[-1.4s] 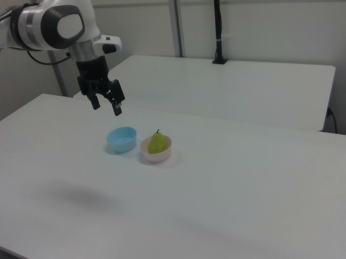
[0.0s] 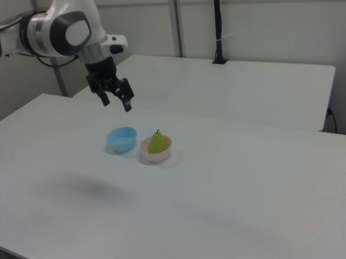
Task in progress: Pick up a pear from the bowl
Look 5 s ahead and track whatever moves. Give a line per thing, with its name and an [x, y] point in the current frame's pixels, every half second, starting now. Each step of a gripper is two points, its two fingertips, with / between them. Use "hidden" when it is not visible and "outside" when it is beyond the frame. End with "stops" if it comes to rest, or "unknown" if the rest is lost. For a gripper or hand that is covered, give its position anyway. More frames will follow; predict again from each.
green pear: [157, 145] [157, 145] [157, 145] [157, 145] [157, 144] [156, 130] [168, 127] [197, 142] [207, 152] [210, 155] [210, 155]
gripper: [128, 110]/[108, 105] [153, 118]/[134, 114] [169, 131]/[150, 128] [171, 142]/[153, 140] [167, 147]/[154, 145] [165, 134]/[153, 132] [172, 125]/[159, 123] [207, 145]/[193, 143] [218, 156]/[204, 153] [219, 150]/[198, 146] [180, 126]/[160, 124]

